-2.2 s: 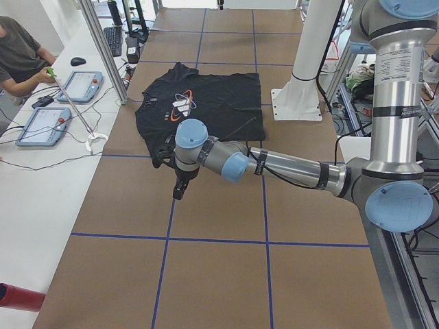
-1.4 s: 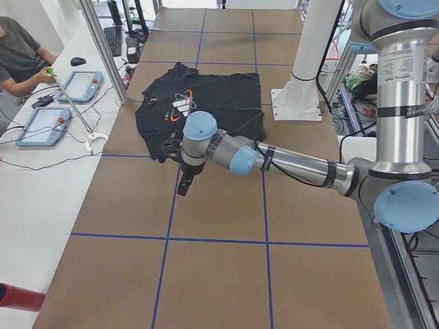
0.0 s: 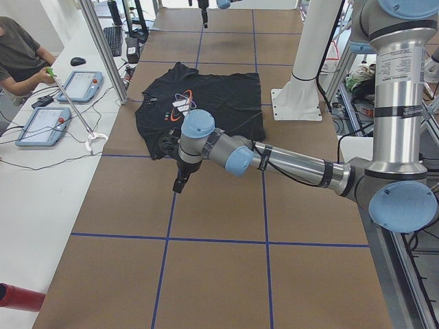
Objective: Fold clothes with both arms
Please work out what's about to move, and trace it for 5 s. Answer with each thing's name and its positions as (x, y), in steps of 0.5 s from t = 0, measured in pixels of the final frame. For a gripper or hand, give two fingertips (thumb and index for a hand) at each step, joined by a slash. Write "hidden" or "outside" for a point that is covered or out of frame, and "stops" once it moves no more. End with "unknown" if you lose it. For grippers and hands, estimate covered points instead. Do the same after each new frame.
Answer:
robot's left gripper: (179, 189)/(189, 170) (176, 185)/(187, 166) (176, 182)/(187, 163) stops
robot's right gripper: (207, 29)/(205, 25) (185, 41)/(186, 37) (174, 55)/(174, 50) (176, 63)/(175, 58) (178, 63)/(177, 59) (180, 63)/(179, 60) (181, 64)/(180, 62) (180, 63)/(180, 63) (182, 61)/(182, 61) (179, 76)/(179, 76) (176, 84)/(176, 84)

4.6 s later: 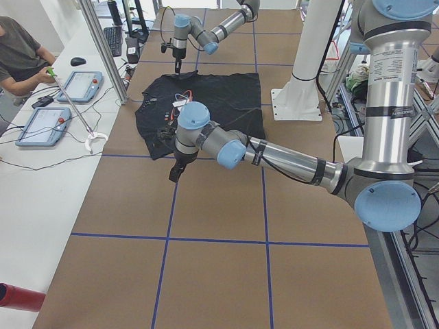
robot's left gripper: (176, 179)/(187, 161) (174, 179)/(186, 162) (166, 178)/(178, 161) (158, 161)/(167, 146) (149, 156)/(158, 144) (149, 157)/(154, 150) (150, 158)/(154, 152) (151, 159)/(155, 154) (152, 158)/(154, 156) (154, 139)/(155, 139) (166, 117)/(166, 117)
robot's right gripper: (178, 77)/(178, 77) (176, 85)/(176, 85) (177, 86)/(178, 81) (188, 73)/(191, 68) (197, 66)/(199, 61) stops

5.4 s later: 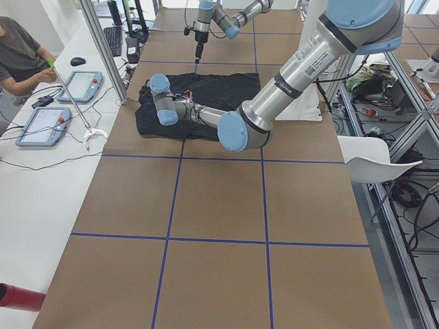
robot's left gripper: (164, 111)/(164, 111) (161, 107)/(161, 107) (166, 106)/(168, 99) (186, 111)/(189, 95) (204, 113)/(206, 96) (206, 114)/(207, 97) (206, 115)/(207, 97) (206, 116)/(208, 98) (207, 116)/(208, 98) (225, 124)/(223, 106) (245, 135)/(241, 121)
robot's right gripper: (198, 63)/(200, 59) (198, 64)/(200, 60) (198, 63)/(201, 59) (211, 66)/(218, 63) (234, 67)/(240, 63) (248, 74)/(254, 68) (252, 76)/(257, 71) (253, 76)/(256, 72) (255, 74)/(255, 74) (256, 70)/(256, 70) (257, 69)/(257, 69)

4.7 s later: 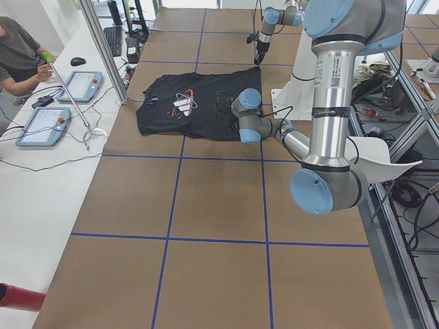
black printed T-shirt: (202, 105) (202, 105) (202, 105) (202, 105) (202, 105) (206, 103) (209, 101) (206, 100) (199, 101) (192, 101) (190, 101)
human hand on the left: (49, 64)/(53, 70) (49, 64)/(53, 69) (49, 63)/(53, 69) (48, 63)/(53, 69) (48, 64)/(53, 70) (49, 65)/(54, 71) (50, 65)/(55, 71) (52, 66)/(56, 71) (54, 67)/(59, 72) stops
robot's left gripper: (233, 130)/(230, 114) (254, 137)/(249, 124) (265, 137)/(259, 126) (267, 139)/(262, 128) (266, 138)/(262, 131) (264, 133)/(264, 133) (268, 121)/(268, 121) (264, 97)/(264, 97) (222, 93)/(221, 93) (188, 100)/(188, 100) (170, 110)/(170, 110)
robot's right gripper: (257, 70)/(257, 69) (257, 69)/(257, 69) (257, 69)/(257, 69) (257, 69)/(257, 69) (257, 69)/(257, 69) (257, 69)/(257, 69) (260, 63)/(260, 62) (258, 50)/(258, 50) (230, 51)/(230, 51) (205, 54)/(206, 54) (191, 57)/(191, 57)

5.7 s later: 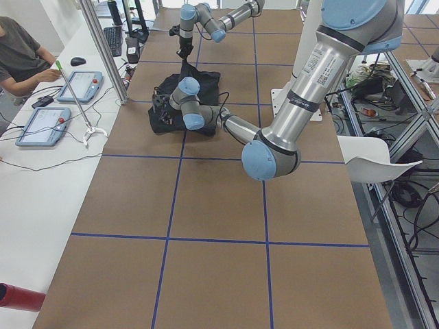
black printed T-shirt: (187, 101) (187, 103) (187, 103) (187, 103) (187, 103) (187, 102) (188, 101) (196, 99) (216, 93) (236, 87) (243, 86)
robot's left gripper: (163, 119)/(163, 119) (158, 128)/(157, 122) (159, 127)/(158, 116) (160, 126)/(159, 115) (160, 126)/(159, 114) (160, 126)/(159, 115) (160, 125)/(159, 114) (161, 123)/(160, 112) (172, 115)/(172, 103) (181, 107)/(180, 96) (197, 102)/(196, 91)
robot's right gripper: (185, 62)/(186, 61) (177, 65)/(181, 63) (182, 66)/(189, 62) (204, 70)/(211, 66) (211, 73)/(218, 70) (213, 75)/(219, 72) (216, 75)/(218, 74) (224, 68)/(224, 67) (256, 65)/(256, 64) (285, 67)/(285, 66) (272, 66)/(280, 61)

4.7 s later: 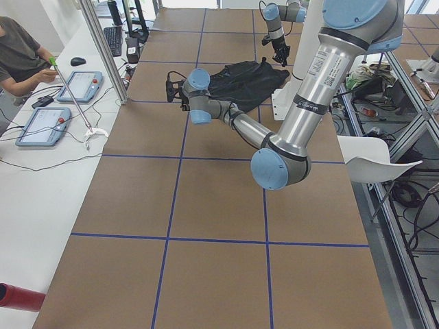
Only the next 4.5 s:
black printed T-shirt: (244, 85) (242, 86) (239, 88) (239, 88) (239, 88) (237, 88) (232, 87) (221, 92) (208, 97) (198, 101)
robot's left gripper: (184, 106)/(183, 94) (209, 103)/(207, 92) (232, 112)/(229, 103) (237, 119)/(234, 110) (233, 120)/(230, 112) (230, 116)/(230, 115) (207, 111)/(207, 111) (164, 109)/(164, 109) (147, 104)/(147, 98) (164, 119)/(166, 104)
robot's right gripper: (283, 67)/(286, 65) (261, 63)/(271, 58) (235, 58)/(246, 54) (227, 60)/(238, 56) (227, 60)/(238, 56) (227, 61)/(238, 57) (227, 61)/(238, 58) (226, 61)/(238, 58) (222, 63)/(233, 60) (228, 76)/(237, 73)

